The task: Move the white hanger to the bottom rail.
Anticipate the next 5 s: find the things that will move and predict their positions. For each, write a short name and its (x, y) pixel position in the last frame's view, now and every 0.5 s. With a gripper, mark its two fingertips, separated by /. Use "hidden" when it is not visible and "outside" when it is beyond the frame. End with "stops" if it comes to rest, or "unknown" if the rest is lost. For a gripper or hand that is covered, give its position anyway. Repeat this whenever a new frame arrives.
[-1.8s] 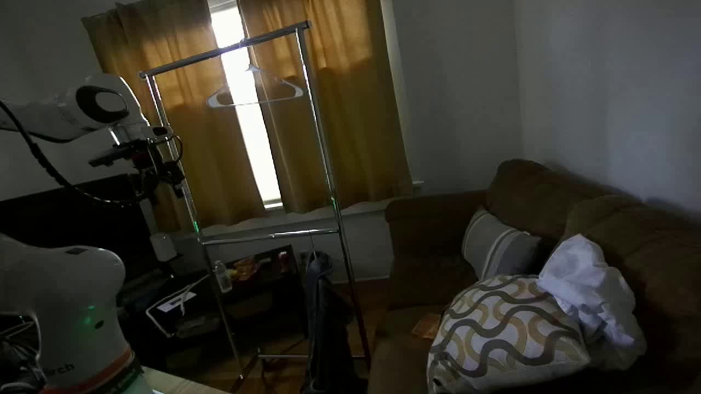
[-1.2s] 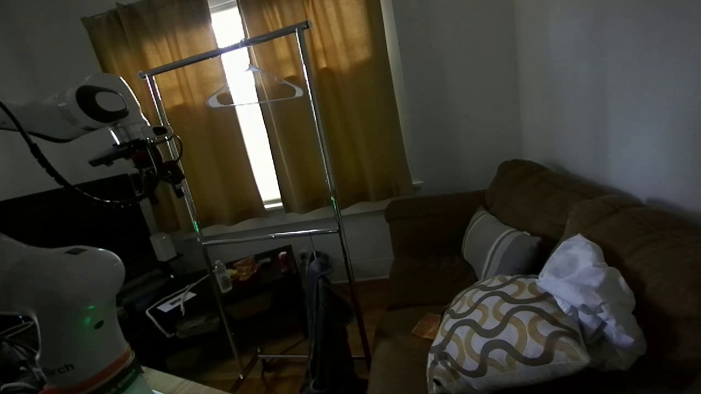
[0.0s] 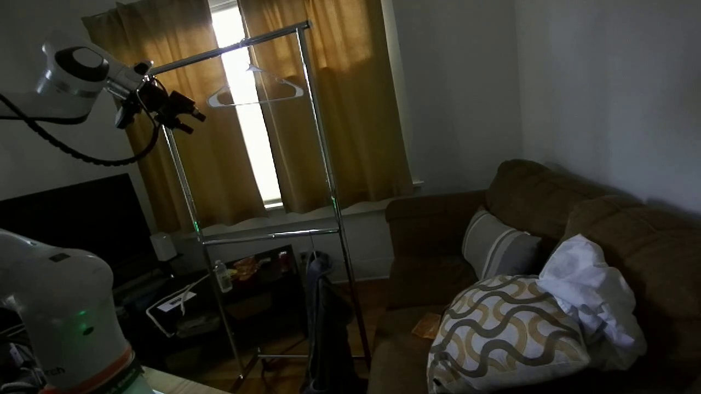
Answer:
gripper: (205, 120)/(194, 132) (205, 119)/(194, 131) (206, 102)/(192, 113) (216, 88)/(201, 99) (227, 74)/(214, 87) (236, 62)/(225, 78) (242, 57)/(232, 72) (246, 63)/(236, 75) (250, 68)/(244, 74) (249, 70)/(248, 71) (248, 67)/(247, 68)

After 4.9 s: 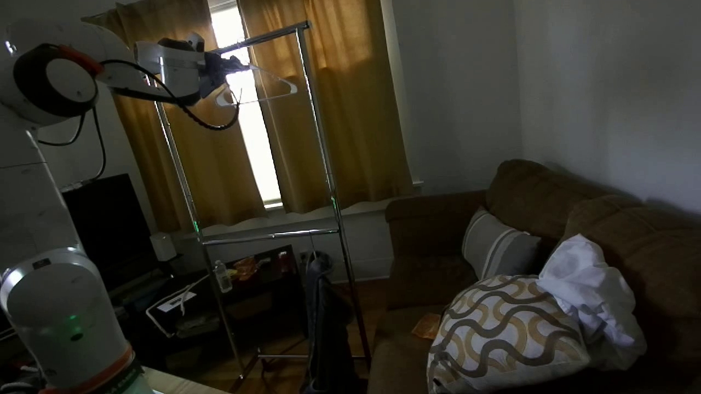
white plastic hanger: (255, 82) (246, 77) (236, 83) (229, 95) (228, 121) (226, 140) (226, 145) (228, 164) (226, 192) (225, 211) (227, 225)
gripper: (249, 68)/(248, 69) (238, 60)/(237, 61) (229, 66)/(228, 67) (225, 80)/(224, 81) (226, 105)/(225, 106) (229, 129)/(228, 129) (228, 129)/(227, 129) (235, 147)/(234, 147) (237, 179)/(236, 179) (237, 199)/(236, 198) (237, 211)/(235, 210)

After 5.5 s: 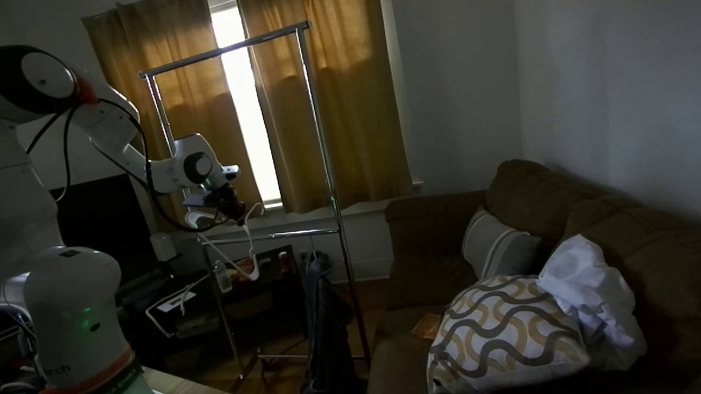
white plastic hanger: (230, 239) (238, 239) (245, 240) (253, 246) (257, 253) (259, 254) (262, 256) (270, 257) (289, 258) stops
gripper: (243, 224)/(242, 224) (253, 225)/(252, 225) (257, 226)/(256, 227) (265, 233)/(264, 233) (266, 240)/(264, 240) (268, 241)/(267, 241) (273, 242)/(271, 242) (275, 248)/(273, 248) (280, 248)/(269, 249) (276, 240)/(260, 242) (268, 231)/(252, 232)

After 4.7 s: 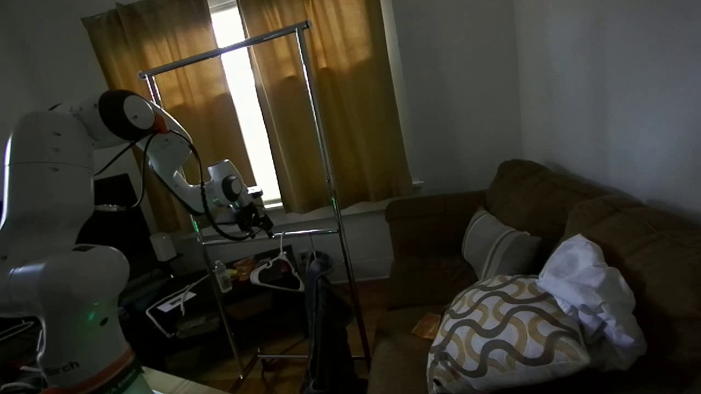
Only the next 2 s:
white plastic hanger: (279, 270) (298, 256) (282, 268) stops
gripper: (272, 236)/(255, 237) (267, 227)/(251, 229) (263, 222)/(247, 224) (259, 218)/(244, 222) (255, 215)/(240, 218)

